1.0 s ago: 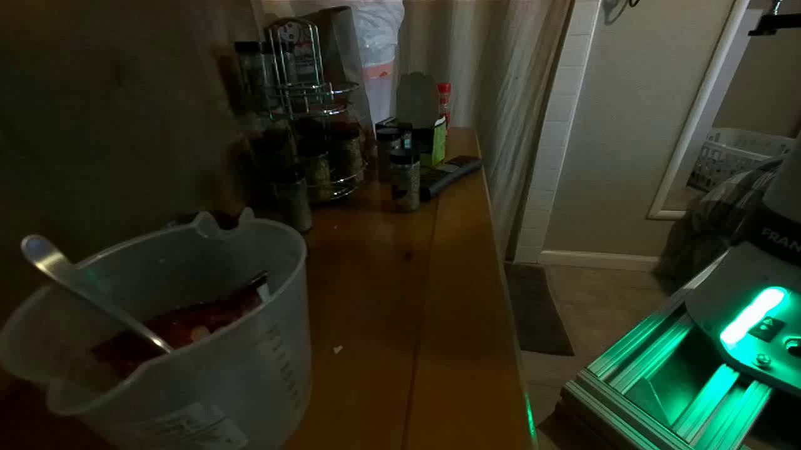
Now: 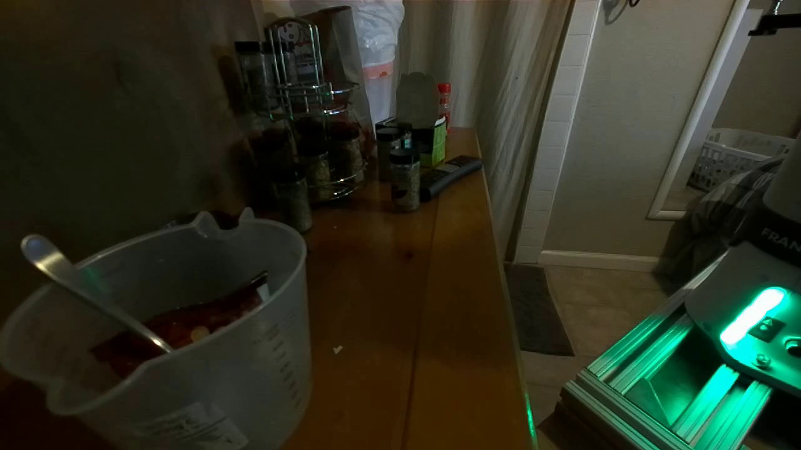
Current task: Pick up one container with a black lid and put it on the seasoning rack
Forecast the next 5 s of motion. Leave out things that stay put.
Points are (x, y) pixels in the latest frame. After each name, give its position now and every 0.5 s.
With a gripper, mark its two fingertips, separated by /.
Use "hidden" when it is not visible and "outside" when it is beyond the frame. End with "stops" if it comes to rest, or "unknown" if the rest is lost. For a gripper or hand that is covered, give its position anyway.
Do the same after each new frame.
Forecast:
spice jar with black lid: (404, 180) (404, 180) (404, 180) (404, 180) (404, 180) (404, 180) (404, 180) (403, 179) (399, 172) (394, 160) (373, 83)
gripper: outside outside (483, 14)/outside (462, 56)/(442, 43) (456, 98)/(442, 94) (442, 115)/(430, 118) (423, 137)/(413, 150) (419, 158)/(412, 174) (408, 169)/(404, 179) (403, 150)/(399, 158) (394, 51)/(391, 50)

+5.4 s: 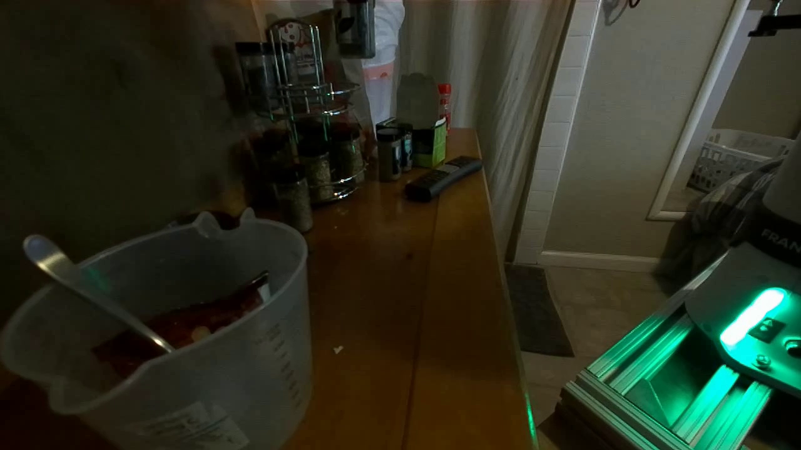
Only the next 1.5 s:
spice jar with black lid: (355, 21) (315, 30) (283, 63) (272, 75)
gripper: (365, 6)/(358, 2) (326, 18)/(316, 18) (287, 53)/(278, 60) (280, 56)/(272, 68)

